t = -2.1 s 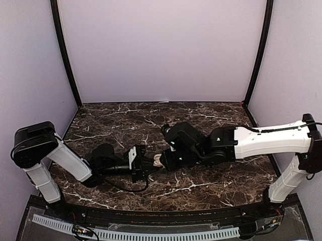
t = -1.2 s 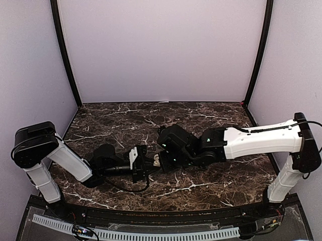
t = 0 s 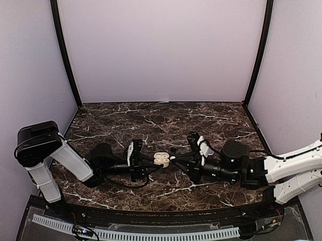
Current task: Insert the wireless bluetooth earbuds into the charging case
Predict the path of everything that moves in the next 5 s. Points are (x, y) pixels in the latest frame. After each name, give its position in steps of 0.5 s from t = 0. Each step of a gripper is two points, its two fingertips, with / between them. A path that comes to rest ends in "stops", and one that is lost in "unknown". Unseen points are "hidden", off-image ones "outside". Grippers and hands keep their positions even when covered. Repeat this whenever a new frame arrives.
white charging case: (162, 160) (152, 152) (143, 147) (139, 149) (139, 149) (138, 149) (135, 151) (134, 151) (133, 151) stops
white earbud: (173, 158) (173, 164) (167, 190) (170, 194) (170, 195) (170, 195) hidden hidden hidden hidden hidden
robot's left gripper: (159, 162)/(160, 167) (149, 155)/(151, 159) (140, 150)/(142, 154) (137, 152)/(138, 156) (136, 152)/(138, 156) (135, 152)/(137, 156) (133, 154)/(134, 157) (130, 154)/(132, 157) stops
robot's right gripper: (173, 159)/(174, 158) (173, 166)/(173, 164) (169, 190)/(169, 189) (172, 194)/(172, 193) (176, 196)/(173, 190) (178, 193)/(174, 186) (177, 197)/(172, 190) (176, 197)/(170, 192) (173, 196)/(167, 191) (174, 199)/(168, 195) (173, 198)/(169, 195)

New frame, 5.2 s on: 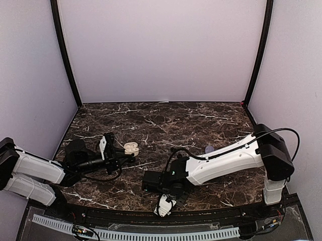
white charging case: (131, 149) (131, 149) (133, 152) (137, 156) (140, 159) stops
white earbud: hidden hidden (169, 187) (157, 178) (143, 165) (138, 160) stops
robot's left gripper: (129, 152)/(130, 156) (129, 152)/(130, 156) (130, 154)/(132, 158) (134, 160)/(135, 164) (138, 163)/(139, 168) (140, 164)/(141, 169) (139, 162)/(140, 167) stops
robot's right gripper: (173, 197)/(170, 195) (171, 196)/(169, 194) (160, 189)/(158, 187) (152, 176)/(151, 174) (142, 165)/(142, 162) (138, 163)/(138, 161) (135, 161)/(136, 159) (135, 160)/(136, 158) (135, 161)/(135, 159) (134, 162)/(136, 159) (135, 164)/(138, 157)

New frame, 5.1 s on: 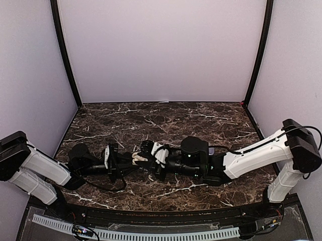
white charging case: (139, 159) (139, 159) (139, 159) (139, 159) (139, 159) (139, 159) (140, 158) (140, 158) (142, 160) (148, 164) (151, 169)
white earbud: (137, 160) (137, 160) (136, 160) (136, 160) (136, 160) (136, 160) (136, 160) (136, 160) (138, 162) (144, 166) (147, 170)
robot's left gripper: (138, 161)/(138, 166) (138, 161)/(138, 167) (138, 161)/(138, 167) (138, 161)/(138, 167) (138, 161)/(138, 167) (138, 162)/(138, 167) (138, 162)/(139, 167) (138, 161)/(139, 166) (140, 165)/(140, 170) (146, 167)/(147, 171) (148, 172)/(148, 176)
robot's right gripper: (136, 162)/(138, 155) (136, 160)/(139, 154) (137, 159)/(138, 156) (139, 161)/(140, 159) (139, 166)/(139, 166) (137, 165)/(137, 165) (137, 165)/(137, 165) (164, 160)/(165, 157) (197, 152)/(208, 138) (228, 134)/(244, 126) (233, 134)/(247, 129)

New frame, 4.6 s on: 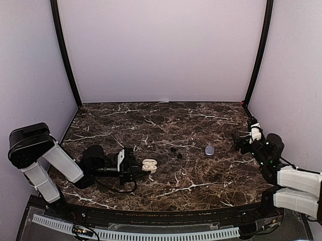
white charging case: (149, 166) (151, 169) (149, 170) (148, 169) (147, 168) (146, 167) (146, 166) (144, 163) (142, 161) (138, 156) (133, 151)
white earbud: (146, 167) (147, 170) (146, 171) (144, 170) (143, 170) (142, 168) (142, 167) (141, 165) (139, 162) (134, 158) (130, 153)
robot's left gripper: (147, 168)/(147, 172) (148, 172)/(148, 177) (147, 171)/(147, 176) (145, 172)/(145, 177) (143, 170)/(144, 175) (143, 168)/(144, 174) (143, 167)/(143, 172) (143, 167)/(143, 172) (140, 163)/(140, 168) (135, 159)/(136, 163) (131, 154)/(132, 158)
robot's right gripper: (232, 133)/(248, 127) (234, 132)/(247, 127) (236, 127)/(252, 125) (237, 127)/(253, 125) (237, 127)/(253, 125) (237, 127)/(253, 125) (239, 125)/(255, 123) (241, 118)/(256, 120) (227, 131)/(239, 132) (217, 139)/(229, 141) (187, 152)/(196, 150)

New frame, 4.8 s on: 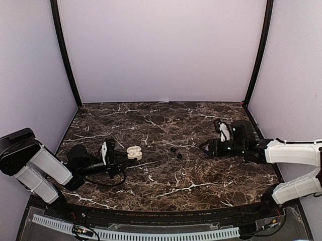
white charging case: (134, 153) (130, 149) (128, 147) (126, 146) (126, 146) (126, 146) (126, 147) (126, 146) (122, 145) (117, 142) (119, 144)
white earbud: (131, 155) (127, 151) (125, 149) (123, 148) (123, 148) (123, 148) (124, 149) (123, 148) (120, 147) (115, 144) (117, 147)
robot's left gripper: (132, 155)/(133, 160) (127, 151)/(129, 155) (124, 149)/(126, 153) (123, 149)/(126, 153) (123, 149)/(126, 153) (123, 150)/(126, 153) (124, 150)/(126, 154) (124, 150)/(126, 153) (119, 147)/(122, 150) (111, 144)/(115, 146) (114, 146)/(117, 149)
robot's right gripper: (200, 147)/(209, 146) (161, 165)/(169, 161) (148, 173)/(154, 169) (149, 177)/(152, 174) (148, 177)/(150, 175) (149, 175)/(149, 175) (145, 176)/(150, 172) (144, 180)/(148, 177) (144, 180)/(147, 177) (143, 180)/(146, 178) (146, 177)/(147, 176)

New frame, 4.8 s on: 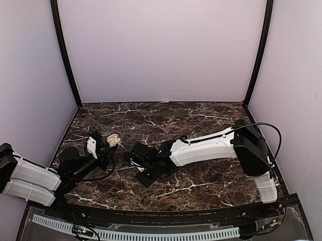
white charging case: (114, 140) (124, 149) (130, 153) (131, 154) (131, 156) stops
white earbud: (112, 143) (122, 151) (127, 154) (128, 155) (128, 157) stops
white earbud: hidden hidden hidden (139, 144) (136, 151) (135, 153) (135, 154) (135, 156) (135, 157) stops
robot's left gripper: (111, 144)/(115, 147) (121, 152)/(123, 155) (128, 156)/(130, 160) (129, 157)/(130, 161) (130, 158)/(130, 163) stops
robot's right gripper: (144, 180)/(145, 178) (145, 164)/(147, 162) (145, 146)/(147, 145) (140, 147)/(141, 145) (136, 152)/(137, 151) (135, 154)/(136, 153) (135, 155)/(136, 153) (137, 157)/(139, 154) (138, 158)/(141, 154) (144, 153)/(144, 153) (142, 154)/(142, 154)

